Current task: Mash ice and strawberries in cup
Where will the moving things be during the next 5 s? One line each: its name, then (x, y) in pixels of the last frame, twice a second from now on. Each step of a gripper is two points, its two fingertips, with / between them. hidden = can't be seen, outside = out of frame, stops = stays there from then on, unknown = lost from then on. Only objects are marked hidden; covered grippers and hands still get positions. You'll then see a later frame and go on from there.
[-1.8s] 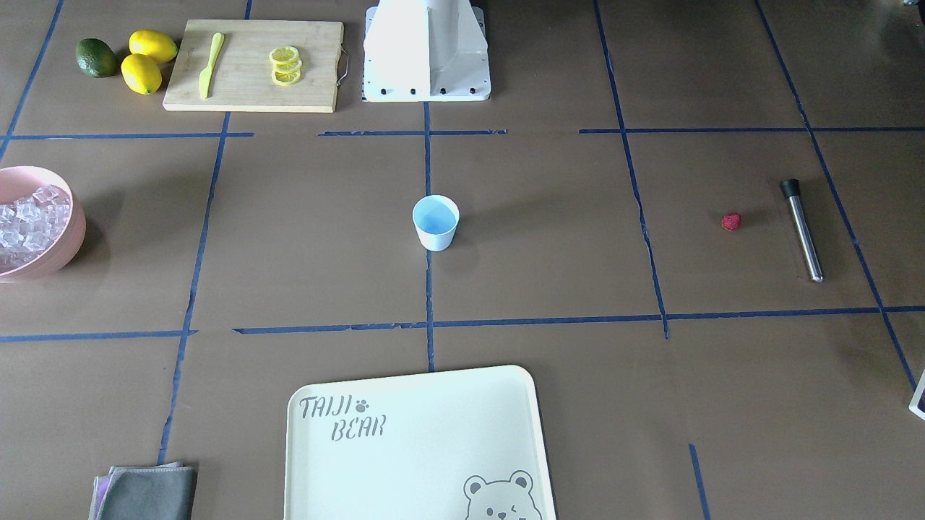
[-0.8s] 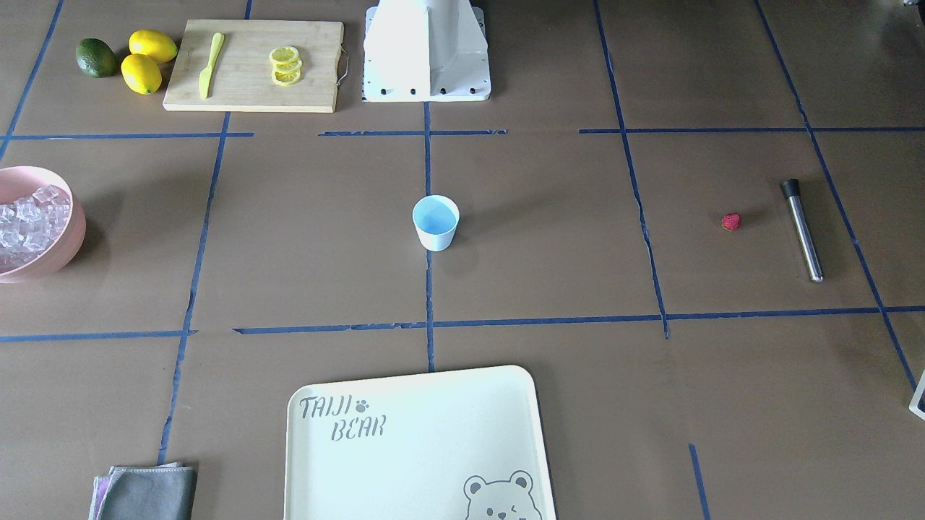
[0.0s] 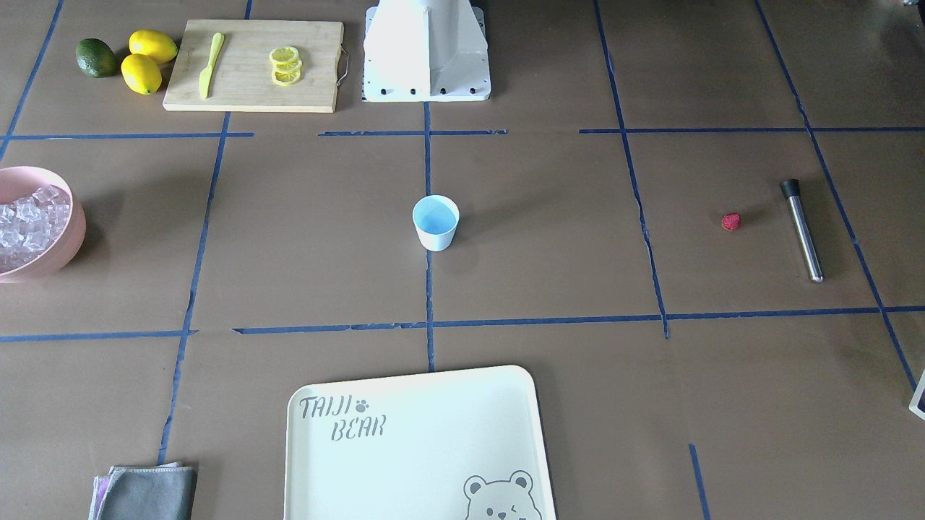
clear ice cube: (12, 235) (12, 235) (11, 236) (9, 237) (7, 238) (11, 236) (42, 232) (192, 220) (343, 207) (399, 210) (414, 220)
robot's right gripper: outside (19, 235)/outside (34, 237)/outside (35, 239)/outside (29, 241)/(0, 247) (25, 241)/(8, 244) (55, 239)/(36, 243) (206, 225)/(189, 228) (362, 209)/(346, 210) (436, 213)/(422, 213) (443, 211)/(429, 212)

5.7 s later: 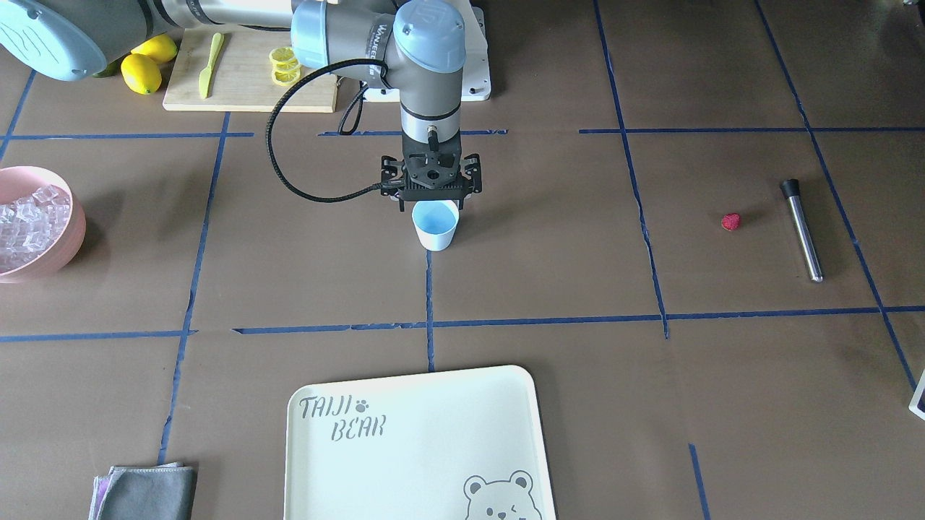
robot's right gripper: (458, 211)/(405, 213) (379, 235)/(321, 239) (207, 224)/(142, 236) (96, 208)/(32, 223) (73, 201)/(15, 218) (68, 206)/(19, 222) (60, 204)/(14, 217) (56, 206)/(15, 217) (54, 210)/(13, 221) stops

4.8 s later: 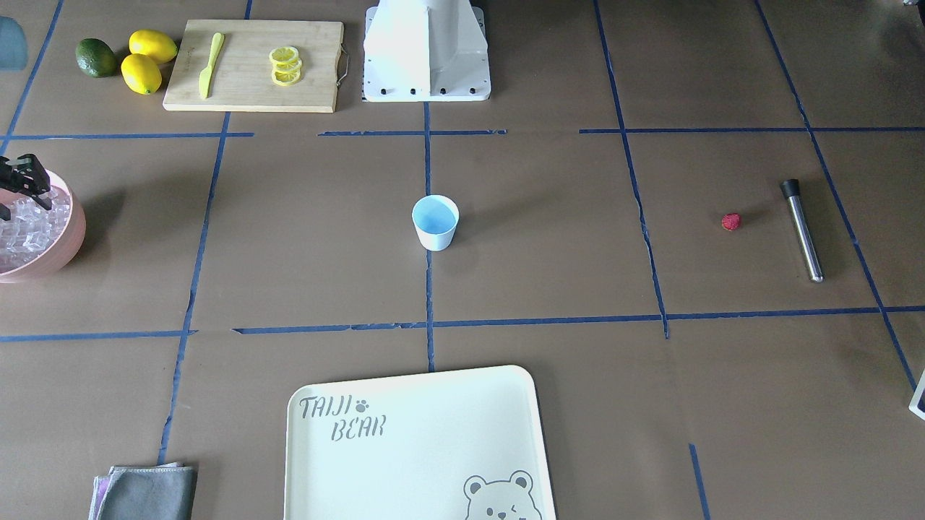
clear ice cube: (29, 212) (32, 206) (35, 200) (68, 197) (160, 198) (297, 197) (434, 197) (444, 205) (440, 215) (437, 224) (437, 225)
robot's right gripper: (54, 212)/(16, 221) (48, 215)/(21, 221) (45, 211)/(31, 215) (82, 199)/(66, 203) (227, 192)/(211, 195) (372, 185)/(357, 185) (452, 201)/(438, 200) (446, 210)/(434, 210) (456, 212)/(416, 210) (460, 210)/(406, 208) (379, 210)/(321, 214)

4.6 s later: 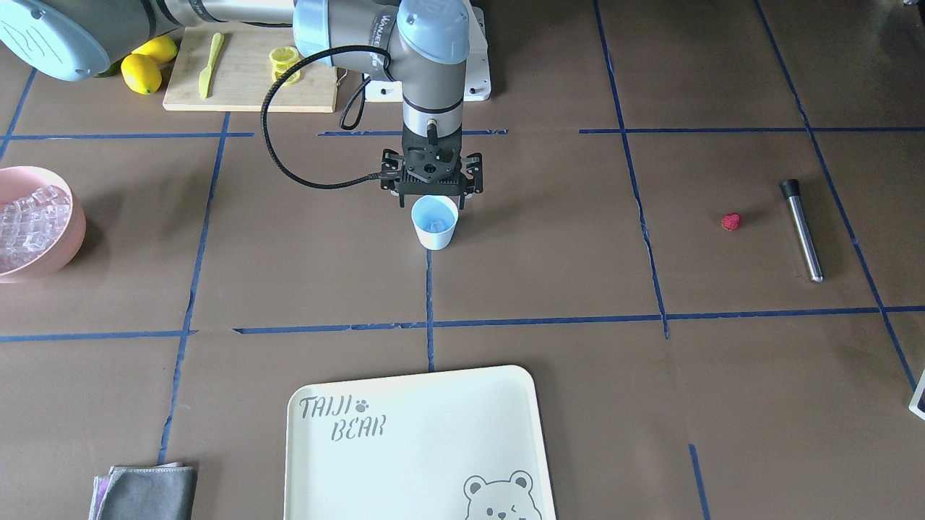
robot's right gripper: (458, 211)/(404, 209) (360, 209)/(301, 214) (204, 197)/(139, 209) (69, 188)/outside (30, 189)/outside (20, 197)/outside (38, 194)/(4, 197) (61, 195)/(30, 197) stops

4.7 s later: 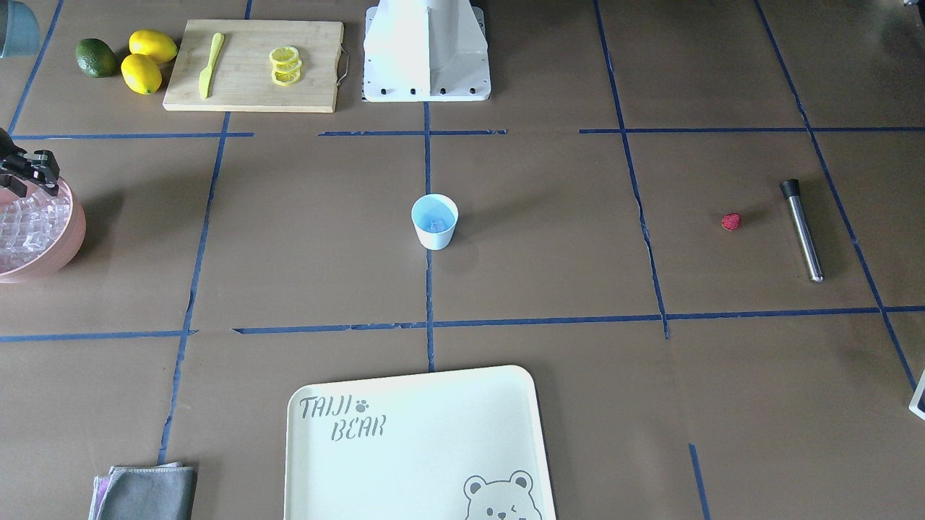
clear ice cube: (45, 195) (45, 196) (45, 197) (45, 198) (41, 194) (34, 193) (52, 204) (184, 204) (314, 202) (421, 199) (427, 203)
robot's right gripper: (61, 198)/(34, 199) (61, 200)/(34, 201) (60, 202)/(42, 202) (61, 202)/(44, 203) (62, 199)/(45, 200) (42, 194)/(25, 195) (59, 213)/(40, 216) (186, 223)/(166, 228) (327, 206)/(308, 208) (443, 203)/(425, 203) (448, 210)/(431, 209)

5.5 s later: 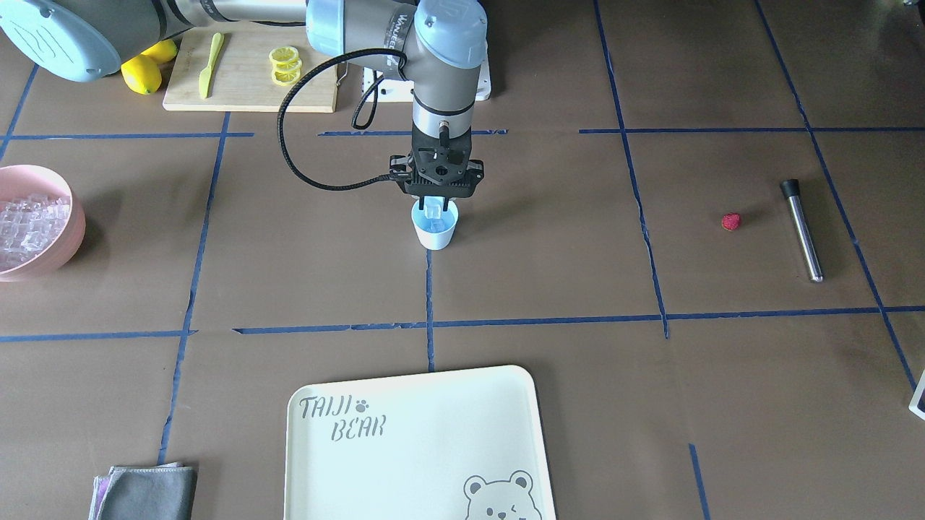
robot's left gripper: outside outside outside outside outside outside outside/(899, 193) (871, 215)/(817, 209) (790, 224)/(741, 221) (772, 220)/(724, 218) (767, 222)/(720, 220)
robot's right gripper: (444, 212)/(423, 211) (460, 209)/(407, 206) (419, 239)/(358, 239) (255, 301)/(182, 310) (50, 281)/outside outside outside stops

